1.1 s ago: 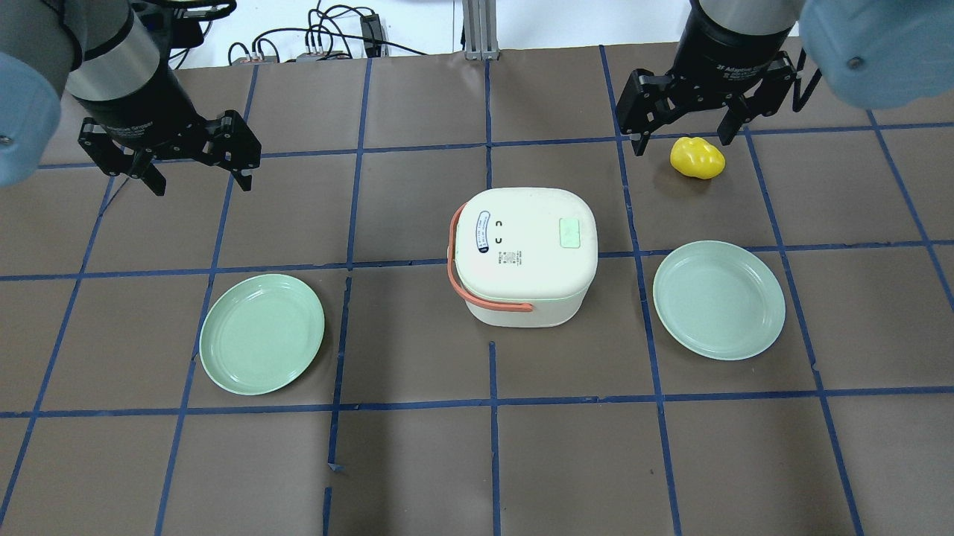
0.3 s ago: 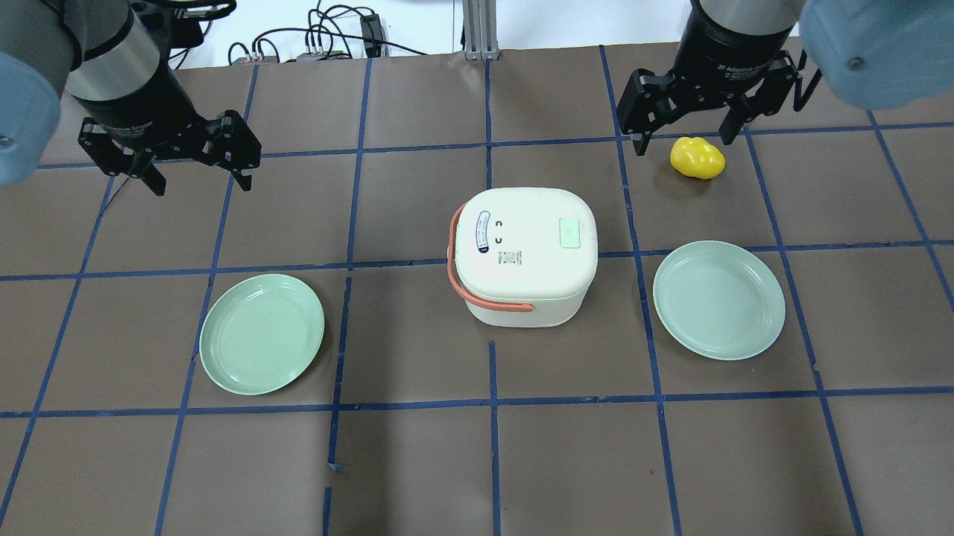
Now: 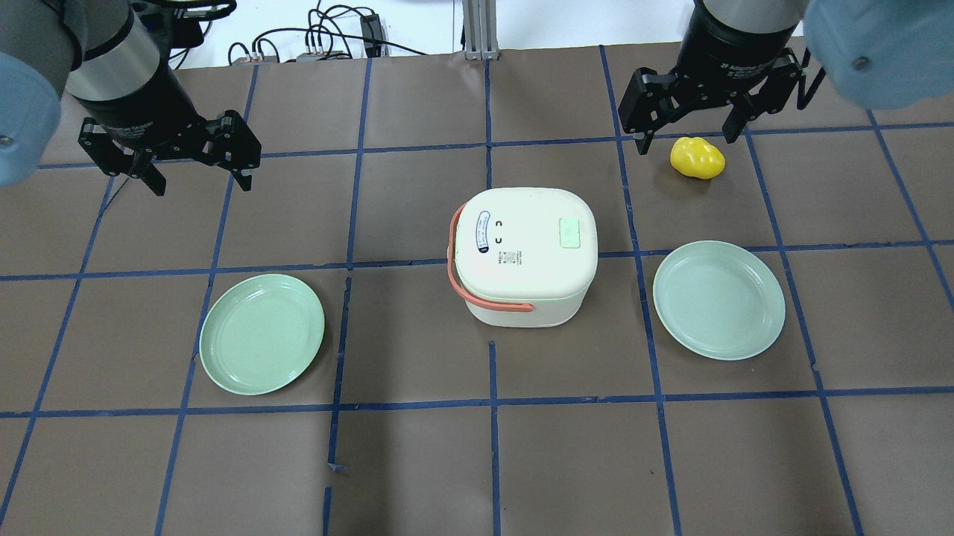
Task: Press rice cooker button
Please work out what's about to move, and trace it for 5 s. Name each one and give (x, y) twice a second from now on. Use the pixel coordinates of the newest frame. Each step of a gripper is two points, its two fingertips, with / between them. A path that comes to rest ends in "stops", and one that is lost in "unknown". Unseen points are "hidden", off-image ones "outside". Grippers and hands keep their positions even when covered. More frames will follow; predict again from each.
robot's right gripper: (644, 147)/(725, 137) (647, 155)/(727, 146) (649, 177)/(724, 169) (644, 191)/(662, 191) (605, 205)/(606, 205) (578, 217)/(579, 217) (571, 222)/(572, 222) (570, 230)/(570, 230) stops

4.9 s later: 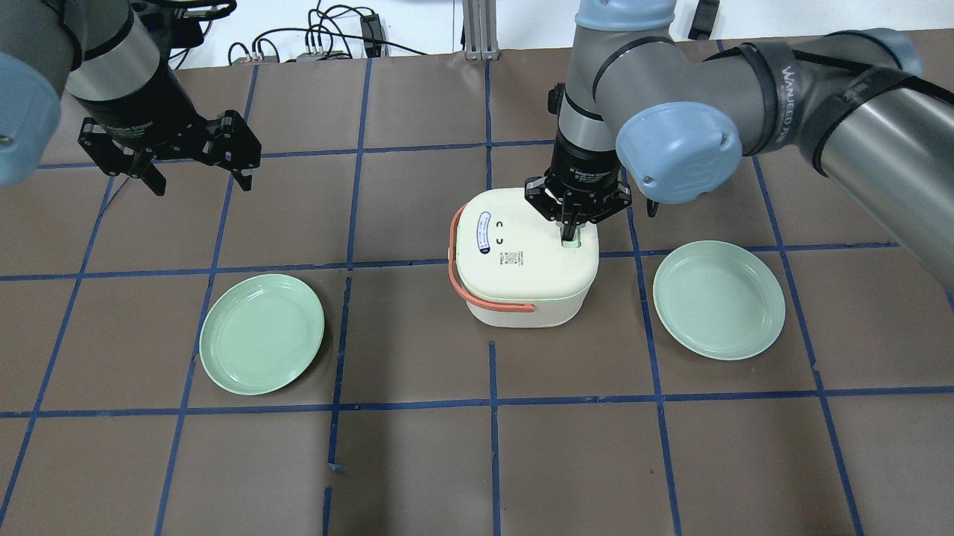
white rice cooker lid: (528, 243) (528, 243) (506, 230) (482, 217) (462, 205) stops
robot's right gripper: (568, 234)/(569, 234) (568, 230)/(568, 230) (577, 210)/(577, 210) (630, 173)/(631, 173) (673, 151)/(726, 145) (676, 134)/(759, 127) (670, 131)/(752, 125) (662, 133)/(744, 128) (655, 139)/(737, 138) (656, 148)/(739, 147) (658, 149)/(741, 148)

